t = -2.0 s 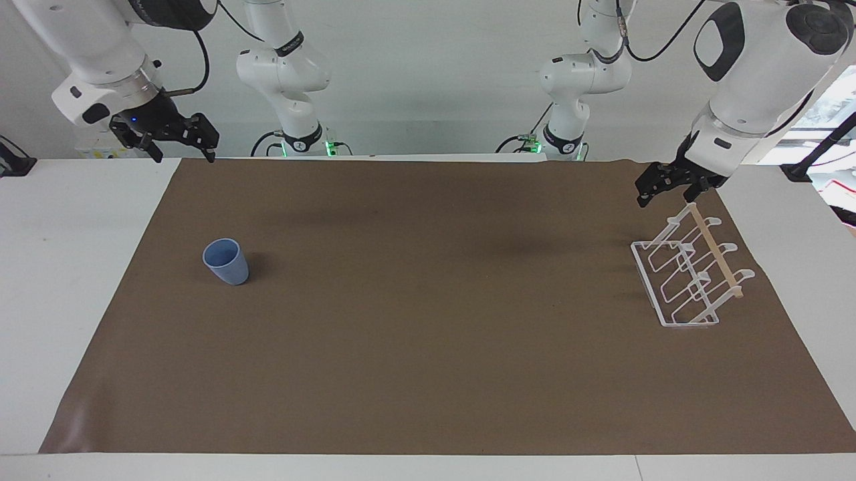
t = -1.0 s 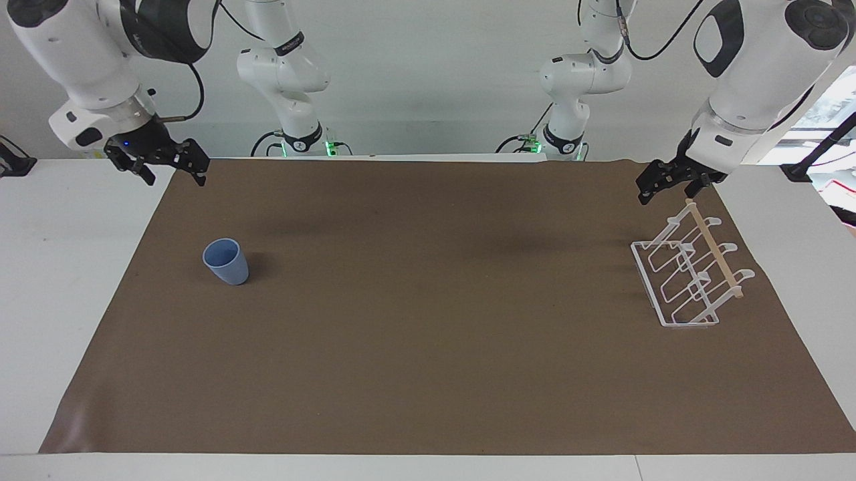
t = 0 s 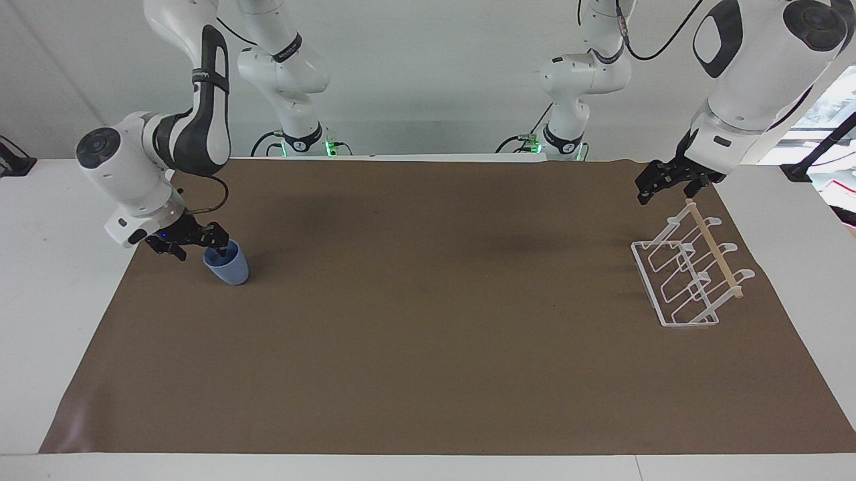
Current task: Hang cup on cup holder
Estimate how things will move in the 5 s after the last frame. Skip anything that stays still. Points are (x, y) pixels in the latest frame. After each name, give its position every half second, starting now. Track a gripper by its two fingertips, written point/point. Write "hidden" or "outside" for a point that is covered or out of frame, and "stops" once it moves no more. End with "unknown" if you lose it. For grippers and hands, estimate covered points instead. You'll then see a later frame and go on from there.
blue cup: (226, 262) (226, 262) (261, 248) (328, 222) (399, 211) (466, 197) (491, 185) (506, 180) stops
robot's left gripper: (644, 199)/(687, 193) (644, 200)/(687, 193) (644, 200)/(687, 193) (644, 209)/(677, 189) (590, 209)/(602, 178) (537, 194)/(534, 158) (504, 205)/(500, 170) (494, 205)/(492, 170) (498, 202)/(496, 168) (488, 196)/(487, 163) (482, 194)/(481, 166)
robot's right gripper: (187, 258)/(224, 254) (203, 262)/(221, 259) (215, 257)/(216, 257) (307, 231)/(308, 230) (383, 219)/(384, 217) (446, 204)/(447, 204) (473, 192)/(474, 191) (486, 187)/(487, 186) stops

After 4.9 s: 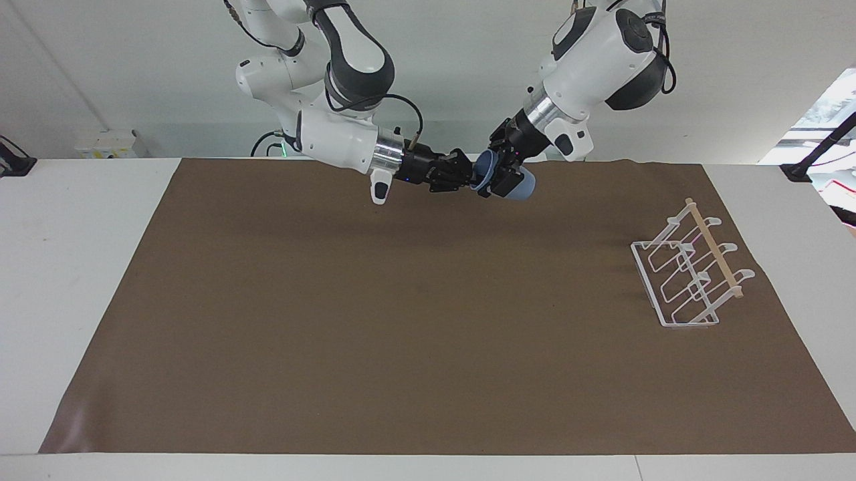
blue cup: (504, 176) (512, 179) (540, 190) (633, 220) (692, 246) (713, 256) (713, 262) (697, 276) (686, 285) stops
robot's left gripper: (482, 194)/(481, 166) (483, 194)/(483, 166) (518, 208)/(516, 179) (614, 240)/(612, 210) (694, 270)/(689, 236) (719, 281)/(710, 247) (717, 283)/(708, 249) (708, 294)/(700, 256) (710, 283)/(695, 246) (724, 236)/(719, 193) (701, 228)/(721, 195)
robot's right gripper: (485, 184)/(486, 183) (484, 186)/(487, 183) (436, 216)/(454, 198) (321, 253)/(354, 240) (203, 234)/(250, 229) (161, 170)/(213, 170) (168, 161)/(219, 162) stops

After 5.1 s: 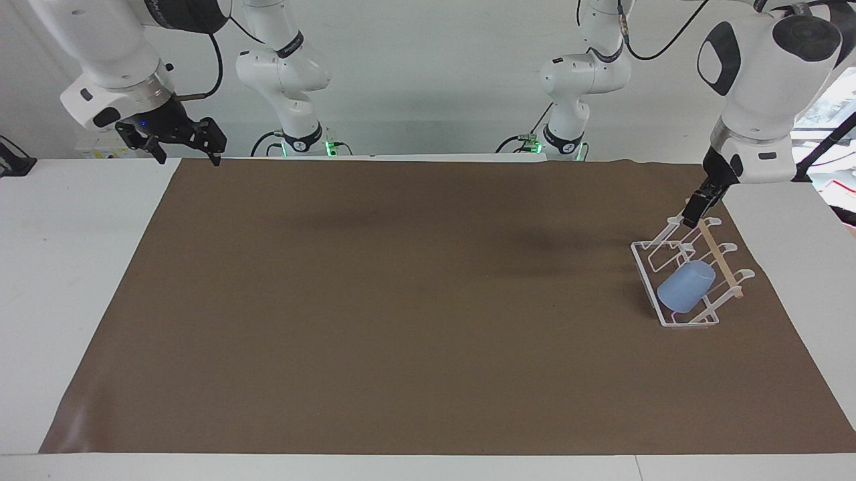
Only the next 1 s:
robot's left gripper: (691, 222)/(716, 195) (661, 199)/(704, 194) (625, 192)/(670, 193)

